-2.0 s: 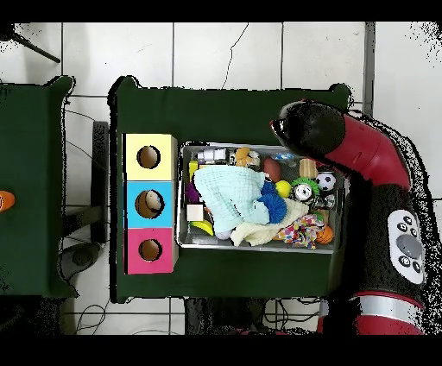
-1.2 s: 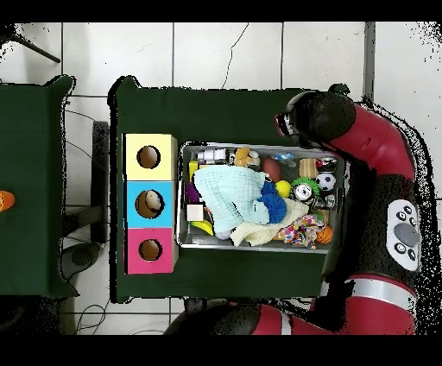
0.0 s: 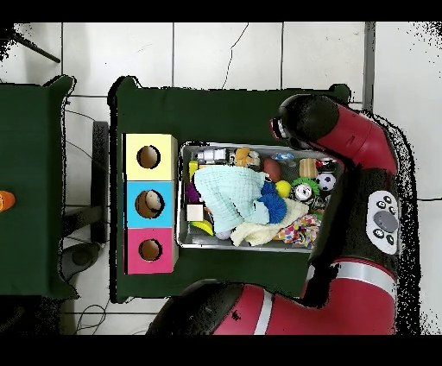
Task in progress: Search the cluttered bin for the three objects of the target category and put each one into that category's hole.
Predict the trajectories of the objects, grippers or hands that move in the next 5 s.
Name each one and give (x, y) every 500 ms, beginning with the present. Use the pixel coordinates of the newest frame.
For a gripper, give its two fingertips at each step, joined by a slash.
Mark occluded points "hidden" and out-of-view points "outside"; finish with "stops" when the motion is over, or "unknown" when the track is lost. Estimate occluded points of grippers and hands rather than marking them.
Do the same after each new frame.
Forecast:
gripper: (286, 127)/(300, 121) (285, 130)/(299, 124) (277, 142)/(290, 137) (280, 141)/(293, 137) (289, 143)/(302, 138) (292, 156)/(305, 151) (282, 173)/(295, 169) (276, 171)/(288, 166) (275, 170)/(287, 164) (276, 158)/(288, 151) (283, 141)/(295, 134)

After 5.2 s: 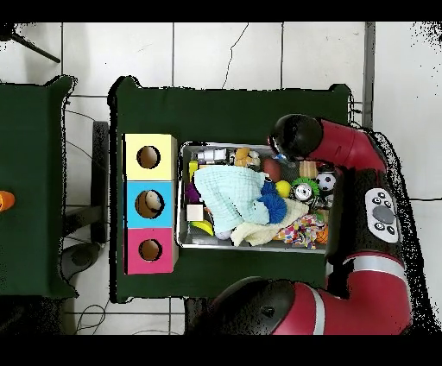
small plastic water bottle with blue label: (285, 160) hidden hidden hidden hidden (285, 160) (292, 160) (298, 160) stops
gripper: (282, 140)/(294, 133) (274, 151)/(286, 143) (273, 151)/(284, 143) (275, 151)/(286, 143) (282, 154)/(293, 146) (290, 171)/(301, 163) (284, 176)/(293, 168) (280, 175)/(290, 167) (281, 175)/(290, 167) (281, 177)/(290, 169) (284, 176)/(294, 168)

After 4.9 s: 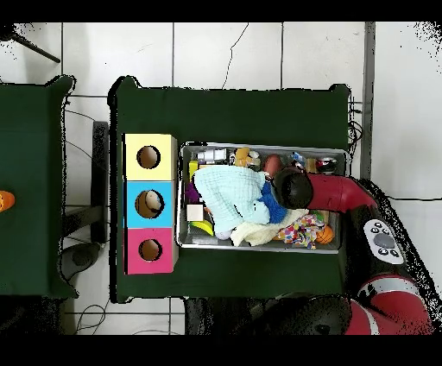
gripper: (284, 176)/(293, 168) (285, 176)/(295, 167) (287, 174)/(297, 166) (297, 171)/(307, 163) (304, 170)/(315, 162) (301, 173)/(312, 165) (299, 175)/(309, 167) (301, 172)/(312, 164) (309, 163)/(320, 155) stops

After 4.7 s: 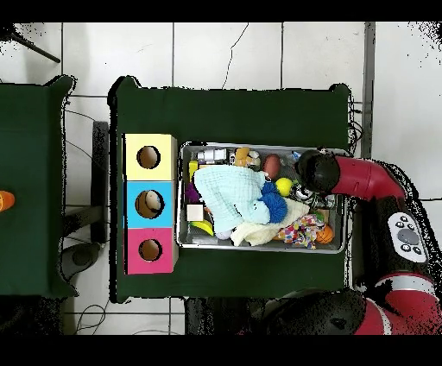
gripper: (307, 163)/(318, 155) (306, 162)/(317, 154) (305, 162)/(316, 154) (295, 162)/(306, 154) (294, 162)/(304, 154) (292, 163)/(302, 155) (292, 163)/(302, 155) (296, 159)/(300, 156) (295, 159)/(300, 156) (291, 162)/(295, 160) (286, 159)/(289, 157)

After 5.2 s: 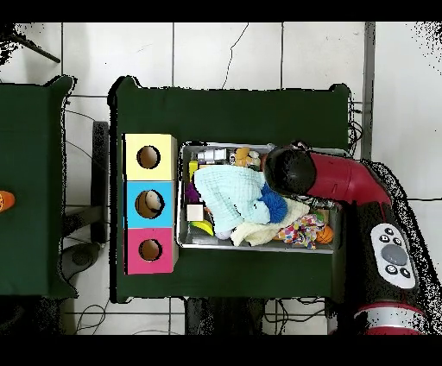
small plastic water bottle with blue label: hidden hidden hidden hidden hidden hidden hidden (149, 199) (156, 190) (159, 188) (137, 189)
gripper: (287, 156)/(290, 154) (290, 156)/(294, 154) (261, 175)/(265, 173) (219, 190)/(222, 188) (211, 197)/(215, 196) (209, 200)/(213, 199) (179, 210)/(183, 209) (155, 211)/(159, 211) (164, 200)/(167, 200) (165, 197)/(168, 197) (138, 199)/(141, 199)

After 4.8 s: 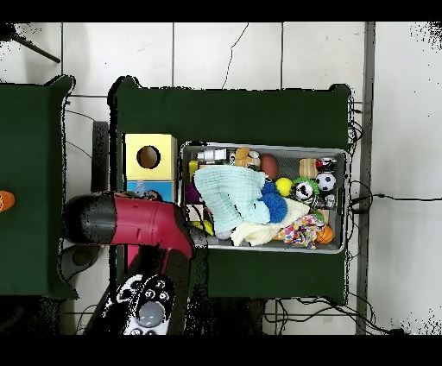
small plastic water bottle with blue label: (141, 189) (132, 189) (161, 179) (173, 176) (159, 179) (157, 180) (153, 191) (150, 200) (150, 199) (150, 200) hidden
gripper: (146, 199)/(149, 199) (138, 197)/(142, 197) (176, 185)/(179, 186) (173, 188)/(176, 189) (161, 189)/(163, 190) (160, 190)/(162, 190) (158, 203)/(159, 204) (155, 213)/(157, 213) (155, 210)/(156, 210) (150, 203)/(152, 203) (150, 201)/(154, 203)

